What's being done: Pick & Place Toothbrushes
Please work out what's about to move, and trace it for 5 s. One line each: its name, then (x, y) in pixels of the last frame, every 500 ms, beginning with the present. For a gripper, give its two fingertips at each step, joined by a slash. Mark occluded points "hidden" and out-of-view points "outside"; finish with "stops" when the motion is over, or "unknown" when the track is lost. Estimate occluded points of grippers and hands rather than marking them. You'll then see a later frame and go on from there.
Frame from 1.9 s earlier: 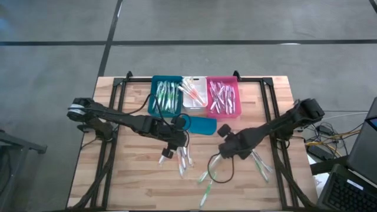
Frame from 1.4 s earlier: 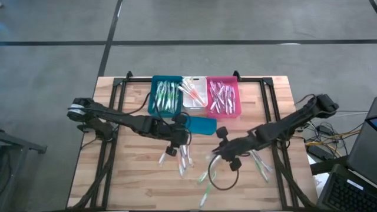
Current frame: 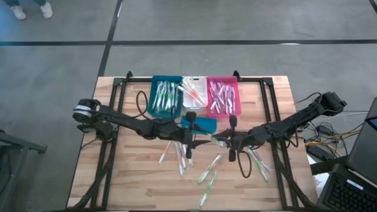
green toothbrush: (220, 142) (220, 141) (221, 141) (218, 135) (201, 107) (184, 80) (177, 77) (172, 81) (170, 86) (170, 92) (170, 97)
robot's left gripper: (212, 133)/(211, 141) (218, 136)/(217, 142) (217, 139)/(217, 140) (215, 135)/(215, 136) (200, 106)/(201, 107) (184, 79)/(184, 79) (171, 74)/(172, 74) (171, 82)/(172, 82) (169, 87)/(170, 87) (170, 96)/(170, 96) (168, 96)/(171, 97)
robot's right gripper: (211, 137)/(211, 137) (211, 136)/(211, 135) (211, 137)/(211, 136) (216, 135)/(216, 128) (225, 126)/(227, 117) stops

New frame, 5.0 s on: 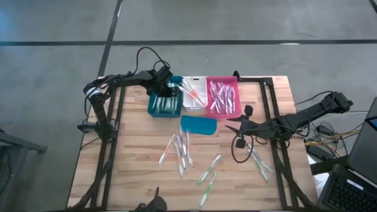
robot's left gripper: (168, 96)/(171, 97) (168, 94)/(173, 95) (166, 93)/(171, 94) (169, 96)/(173, 98) (173, 110)/(176, 115) (173, 118)/(176, 124) (175, 127)/(178, 133) (179, 129)/(181, 135) stops
robot's right gripper: (225, 125)/(227, 120) (225, 126)/(227, 120) (225, 125)/(226, 121) (226, 124)/(226, 121) (226, 124)/(226, 121) (225, 125)/(227, 120) (225, 126)/(227, 119) (228, 128)/(230, 121) (238, 138)/(240, 134) (248, 142)/(250, 140) (247, 145)/(251, 142)

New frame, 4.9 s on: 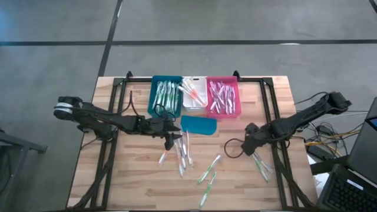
purple toothbrush: (260, 158) (260, 158) (260, 158) (255, 149) (250, 136) (247, 113) (240, 95) (232, 86) (225, 89) (220, 93) (220, 96)
robot's left gripper: (181, 130)/(182, 136) (181, 130)/(182, 136) (181, 130)/(182, 136) (181, 130)/(182, 136) (182, 129)/(183, 135) (183, 129)/(184, 135) (183, 129)/(184, 135) (185, 127)/(186, 133) (185, 121)/(187, 127) (185, 116)/(187, 122) (185, 117)/(187, 122)
robot's right gripper: (247, 145)/(250, 142) (249, 147)/(253, 144) (249, 147)/(251, 145) (249, 145)/(250, 145) (236, 126)/(236, 126) (231, 106)/(231, 105) (228, 98)/(227, 98) (222, 98)/(222, 98) (219, 100)/(218, 100) (214, 107)/(214, 107) (215, 111)/(214, 111)

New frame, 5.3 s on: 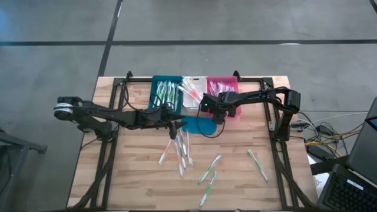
robot's left gripper: (185, 117)/(187, 122) (185, 117)/(187, 122) (185, 116)/(187, 122) (184, 117)/(186, 123) (177, 129)/(179, 134) (172, 138)/(174, 143) (173, 130)/(175, 135) (168, 116)/(171, 121) stops
robot's right gripper: (216, 111)/(213, 111) (216, 108)/(211, 107) (216, 102)/(213, 100) (215, 101)/(214, 99) (217, 103)/(217, 101) (217, 110)/(216, 107) (201, 130)/(199, 128) (192, 139)/(189, 136) (192, 143)/(187, 140) (200, 147)/(196, 145) (203, 149)/(202, 149)

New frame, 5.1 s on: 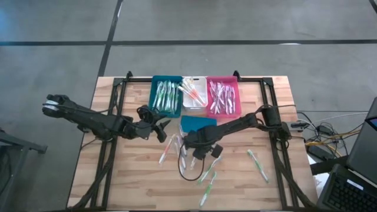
orange toothbrush: (196, 152) (197, 145) (196, 119) (195, 93) (193, 69) (192, 74) (191, 83) (192, 89) (193, 91) stops
robot's right gripper: (203, 149)/(203, 149) (205, 143)/(204, 143) (201, 115)/(201, 115) (193, 89)/(193, 88) (196, 75)/(196, 74) (194, 81)/(195, 81) (193, 90)/(194, 90) (195, 97)/(195, 96) (196, 98)/(197, 98) stops

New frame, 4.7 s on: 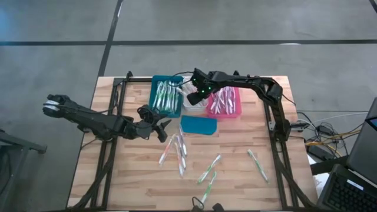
robot's right gripper: (196, 100)/(198, 99) (194, 97)/(198, 95) (185, 99)/(186, 97) (179, 100)/(179, 100) (179, 98)/(179, 98) (181, 99)/(184, 95) (184, 99)/(186, 95) (186, 99)/(187, 97) (187, 98)/(187, 97) (187, 96)/(187, 96) (186, 94)/(186, 94)

